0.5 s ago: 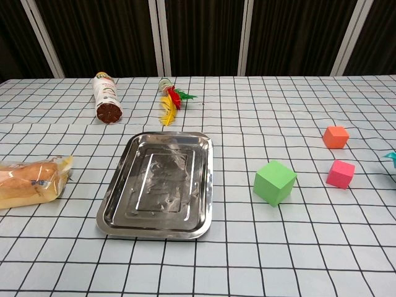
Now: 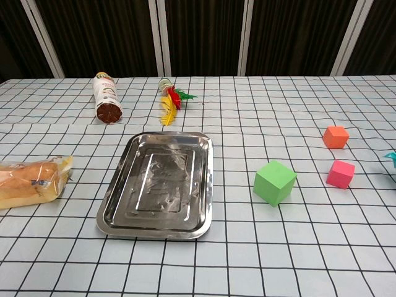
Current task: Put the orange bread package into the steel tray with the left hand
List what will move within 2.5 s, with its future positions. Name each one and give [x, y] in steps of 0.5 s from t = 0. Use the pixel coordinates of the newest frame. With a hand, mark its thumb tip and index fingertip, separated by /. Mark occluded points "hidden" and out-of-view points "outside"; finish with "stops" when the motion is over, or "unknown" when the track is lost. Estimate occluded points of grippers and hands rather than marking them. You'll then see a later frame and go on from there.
orange bread package: [26, 183] [32, 181] [45, 173] [97, 152] [161, 153] [166, 163]
left robot hand: outside [8, 194]/[35, 130] [27, 188]/[39, 145] [79, 167]/[85, 132] [138, 159]/[155, 112] [140, 166]/[166, 97]

